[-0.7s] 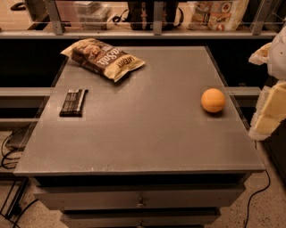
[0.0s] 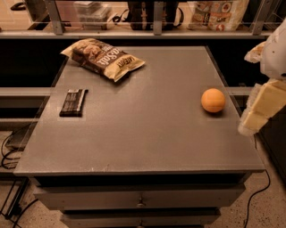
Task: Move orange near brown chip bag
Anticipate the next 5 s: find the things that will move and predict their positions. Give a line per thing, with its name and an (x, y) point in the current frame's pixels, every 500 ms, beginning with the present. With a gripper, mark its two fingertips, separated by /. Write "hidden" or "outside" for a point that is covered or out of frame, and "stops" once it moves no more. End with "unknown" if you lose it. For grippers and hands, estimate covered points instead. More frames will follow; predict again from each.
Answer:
orange: (213, 100) (213, 100) (213, 100) (213, 101) (213, 104) (214, 105) (215, 101) (205, 77) (195, 63) (184, 60) (160, 69)
robot gripper: (244, 132)/(245, 58) (227, 125)/(235, 60) (211, 118)/(225, 62) (205, 118)/(218, 72) (202, 117)/(210, 84) (200, 114)/(204, 93) (201, 109)/(204, 90) (191, 85)/(193, 65) (180, 70)/(183, 50) (169, 66)/(173, 46) (147, 73)/(151, 55)

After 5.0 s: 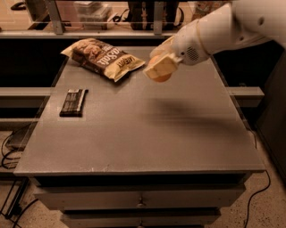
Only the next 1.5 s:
orange: (160, 69) (143, 75) (134, 77) (131, 78)
robot gripper: (147, 73)/(151, 55) (130, 78)/(136, 61) (121, 80)/(129, 65) (117, 81)/(126, 66)

